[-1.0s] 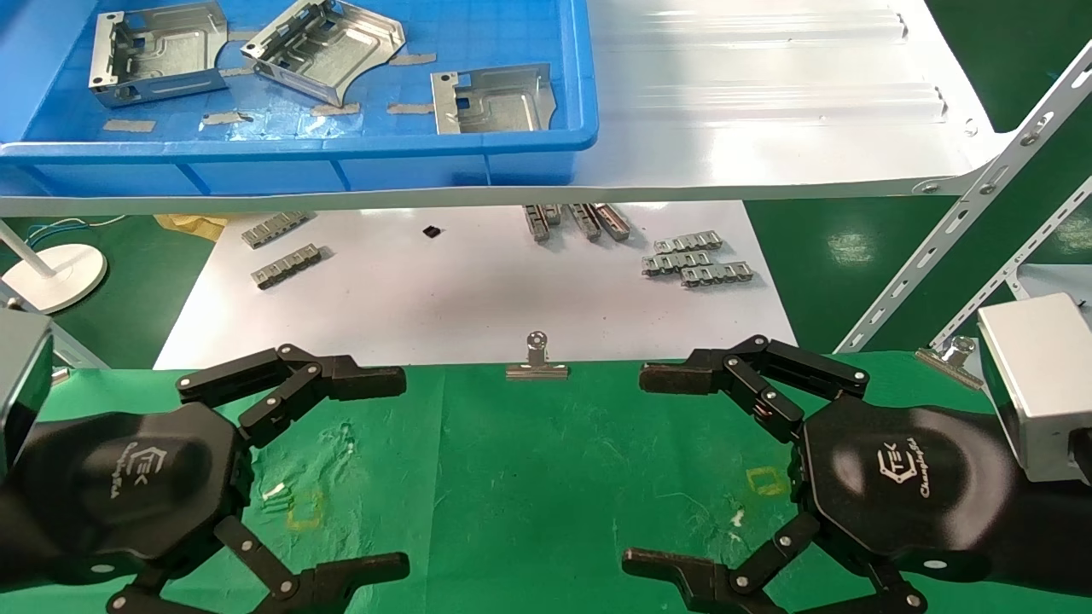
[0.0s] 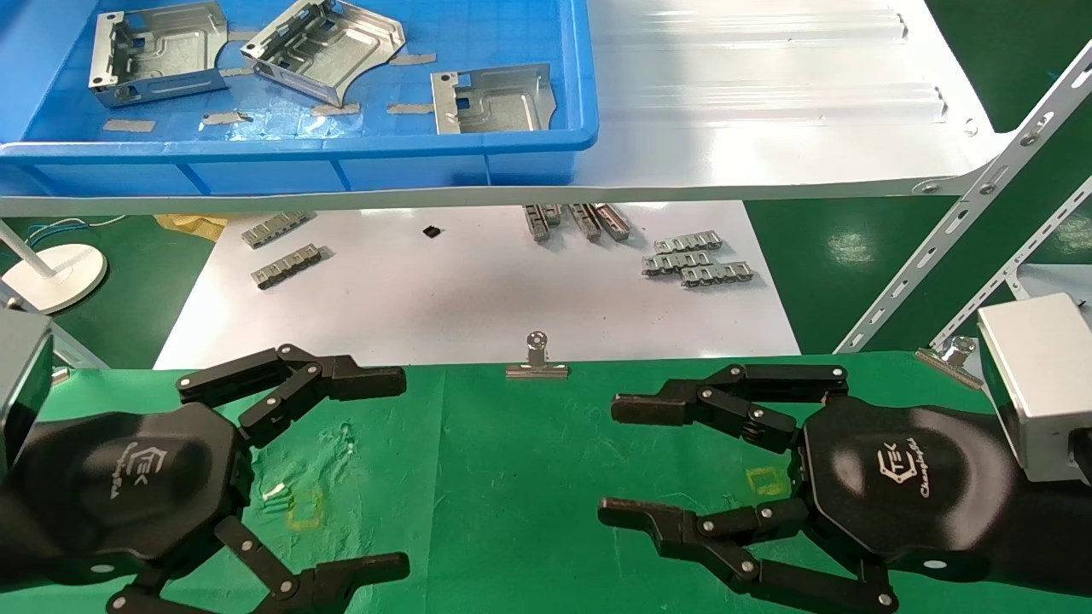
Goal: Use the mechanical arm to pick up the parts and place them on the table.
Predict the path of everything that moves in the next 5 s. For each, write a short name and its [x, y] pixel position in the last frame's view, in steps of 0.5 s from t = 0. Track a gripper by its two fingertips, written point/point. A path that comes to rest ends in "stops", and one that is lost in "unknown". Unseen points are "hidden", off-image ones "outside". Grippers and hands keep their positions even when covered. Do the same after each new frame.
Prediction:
stamped metal bracket: [324, 49] [324, 49] [324, 49] [324, 49] [326, 49] [328, 39] [329, 14] [386, 58] [360, 150] [287, 460] [288, 492]
robot's left gripper: [403, 542]/[400, 390] [407, 452]/[395, 316] [385, 41]/outside outside [313, 34]/outside [296, 29]/[260, 9] outside outside [323, 99]/[318, 82] [293, 376]/[294, 362] [290, 450]/[293, 437]
robot's right gripper: [615, 525]/[619, 409] [605, 483]/[607, 442] [604, 467]/[604, 457] [604, 466]/[604, 457] [604, 466]/[604, 457] [604, 466]/[604, 457] [604, 467]/[604, 457] [605, 484]/[607, 441] [615, 526]/[620, 408] [632, 559]/[635, 387] [637, 567]/[640, 382]

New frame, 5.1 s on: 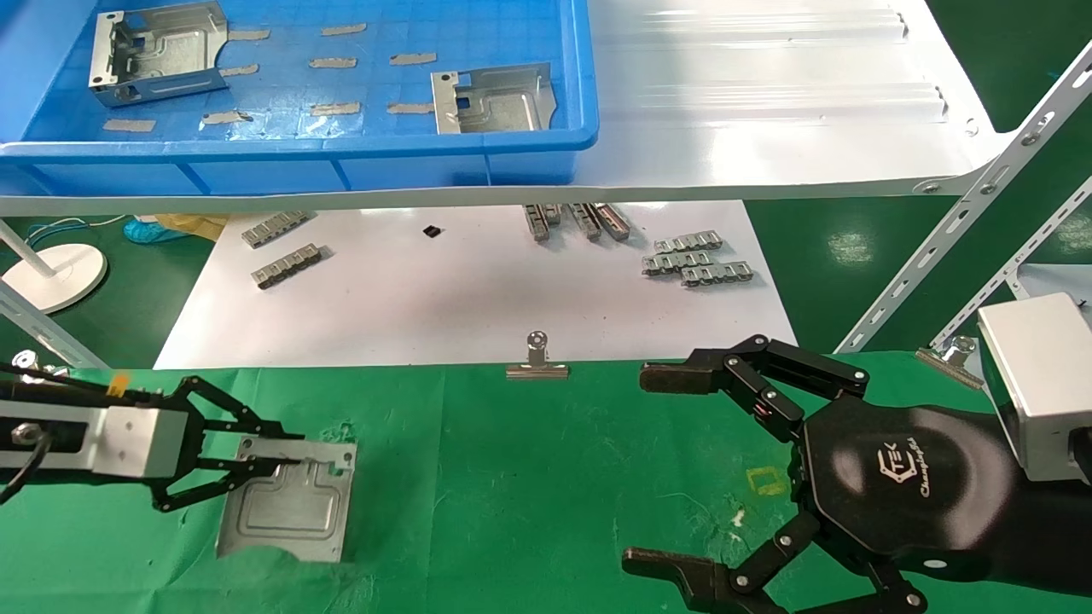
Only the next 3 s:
robot's left gripper: [294, 452]/[296, 439] [311, 406]/[311, 381] [321, 396]/[312, 338] [328, 413]/[315, 329] [358, 425]/[343, 329] [381, 445]/[367, 337] [396, 488]/[387, 359]

